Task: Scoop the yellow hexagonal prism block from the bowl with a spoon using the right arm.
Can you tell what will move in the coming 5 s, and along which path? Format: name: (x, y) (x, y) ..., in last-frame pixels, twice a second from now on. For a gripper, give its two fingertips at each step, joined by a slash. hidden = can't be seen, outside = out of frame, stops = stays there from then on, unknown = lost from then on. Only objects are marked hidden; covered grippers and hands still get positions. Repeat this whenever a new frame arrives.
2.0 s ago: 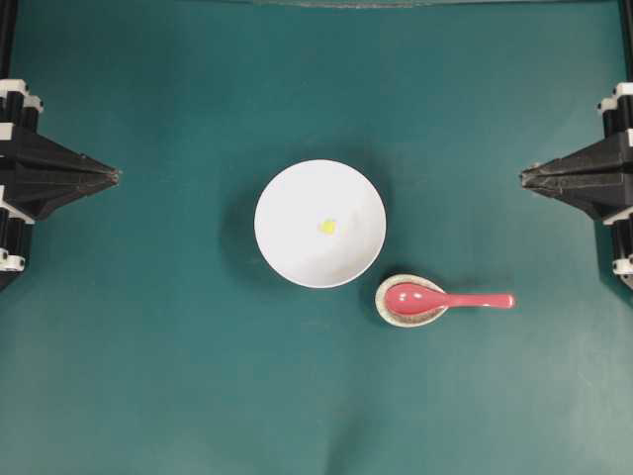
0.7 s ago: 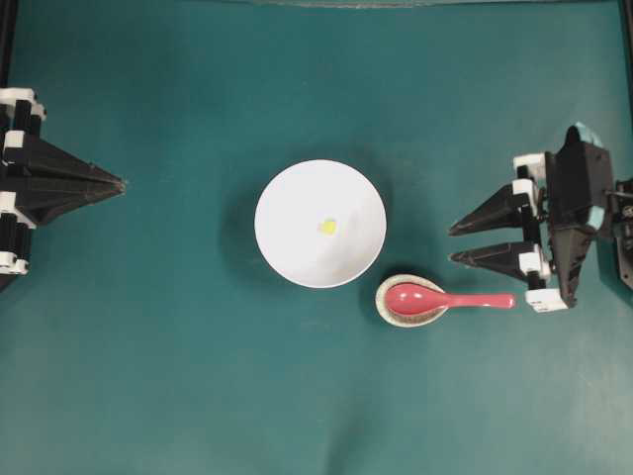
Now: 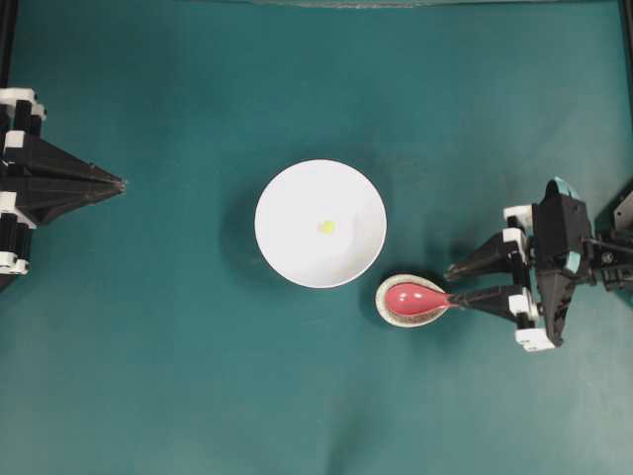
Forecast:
red spoon: (443, 299) (443, 299) (442, 300) (442, 300) (441, 301) (440, 299) (433, 278) (401, 234) (379, 216) (372, 219) (372, 218)
robot's right gripper: (458, 310)/(454, 262) (459, 325)/(457, 277) (462, 316)/(463, 270) (464, 323)/(463, 276) (463, 318)/(462, 283) (463, 318)/(461, 284) (463, 299)/(461, 262) (433, 247)/(434, 212) (404, 224)/(407, 191) (390, 229)/(393, 196) (389, 228)/(394, 196)

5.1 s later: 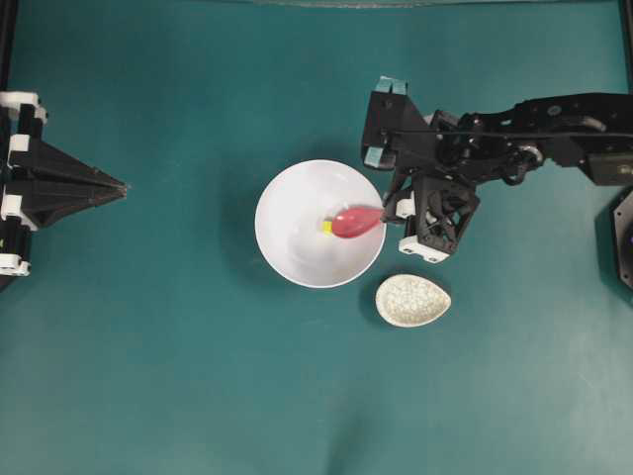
red spoon: (372, 218) (351, 219) (330, 211) (325, 204) (328, 199) (380, 222) (383, 228) (372, 231) (360, 230) (338, 226) (319, 216)
yellow hexagonal block: (327, 227) (304, 222) (280, 216) (299, 223) (335, 234) (335, 234) (335, 234) (335, 234) (331, 227) (322, 215) hidden
robot's right gripper: (388, 228)/(393, 197) (366, 233)/(371, 202) (343, 220)/(349, 188) (340, 215)/(346, 182) (345, 208)/(351, 174) (403, 231)/(405, 196) (403, 236)/(407, 202) (388, 239)/(395, 207) (382, 244)/(389, 212) (347, 235)/(354, 203) (325, 224)/(332, 191)

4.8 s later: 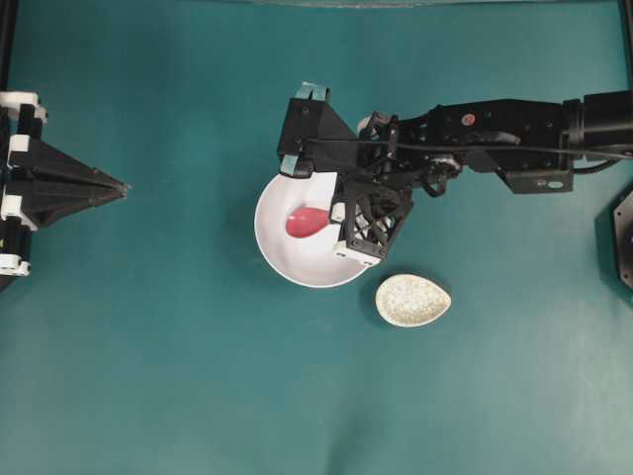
red spoon: (324, 219) (313, 212) (306, 201) (360, 211) (380, 205) (367, 205) (353, 207) (338, 209) (322, 209) (310, 209) (337, 210)
yellow hexagonal block: hidden (322, 216) (322, 216) (322, 216) (322, 216) (316, 218) (309, 221) (302, 223) (319, 223) (334, 223) (319, 228)
robot's right gripper: (332, 228)/(339, 195) (321, 222)/(328, 189) (317, 212)/(324, 178) (363, 219)/(369, 184) (392, 214)/(396, 178) (383, 216)/(387, 181) (369, 218)/(373, 184) (350, 219)/(354, 185) (332, 227)/(336, 193) (319, 216)/(323, 180) (359, 215)/(364, 178)

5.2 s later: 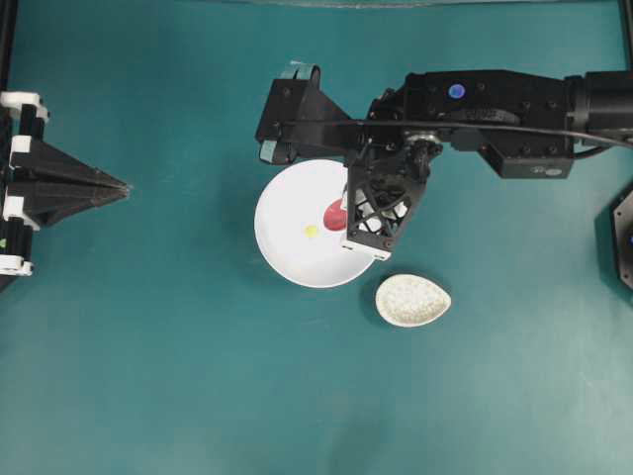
red spoon: (350, 210) (350, 225) (351, 229) (347, 231) (336, 232) (324, 222) (316, 202) (329, 197) (365, 208) (375, 218) (372, 221)
yellow hexagonal block: (312, 231) (312, 231) (312, 231) (312, 231) (306, 226) (302, 221) (309, 218) stops
robot's right gripper: (368, 218)/(378, 183) (371, 236)/(382, 203) (363, 239)/(374, 207) (358, 240)/(369, 208) (347, 240)/(358, 209) (327, 233)/(338, 202) (305, 206)/(316, 174) (338, 199)/(350, 166) (379, 212)/(390, 178) (390, 223)/(401, 189) (396, 230)/(407, 197)

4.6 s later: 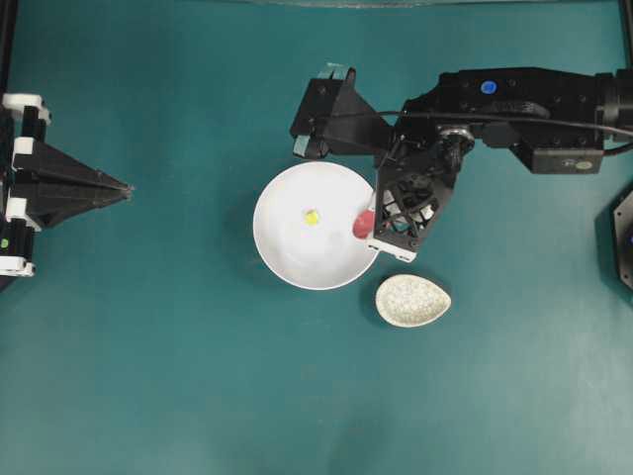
red spoon: (376, 221) (370, 222) (365, 223) (356, 225) (344, 226) (332, 224) (319, 217) (307, 209) (297, 198) (293, 189) (290, 180)
yellow hexagonal block: (312, 217) (312, 217) (312, 217) (312, 217) (312, 217) (305, 216) (290, 211) (276, 205) (265, 199) (259, 193) (253, 182)
robot's right gripper: (390, 225)/(401, 192) (395, 231)/(406, 198) (382, 231)/(393, 198) (371, 232)/(382, 200) (357, 231)/(368, 200) (344, 230)/(355, 199) (326, 221)/(337, 190) (315, 217)/(326, 185) (304, 206)/(315, 174) (299, 197)/(309, 164) (298, 191)/(309, 158)

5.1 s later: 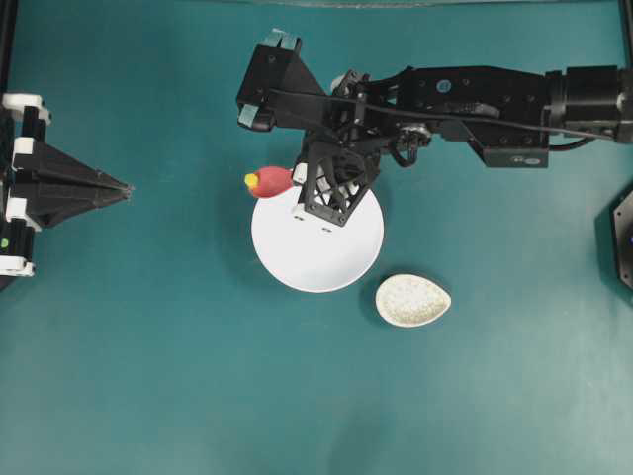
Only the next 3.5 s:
red spoon: (289, 178) (269, 165) (254, 147) (285, 132) (315, 144) (342, 164) (356, 175) (362, 182)
yellow hexagonal block: (251, 180) (230, 165) (214, 145) (262, 130) (291, 144) (313, 165) (325, 177) (331, 183)
robot's right gripper: (296, 188)/(308, 155) (279, 175)/(290, 141) (268, 160)/(279, 124) (299, 143)/(307, 102) (366, 163)/(370, 120) (376, 185)/(379, 143) (380, 192)/(383, 151) (389, 202)/(392, 162)

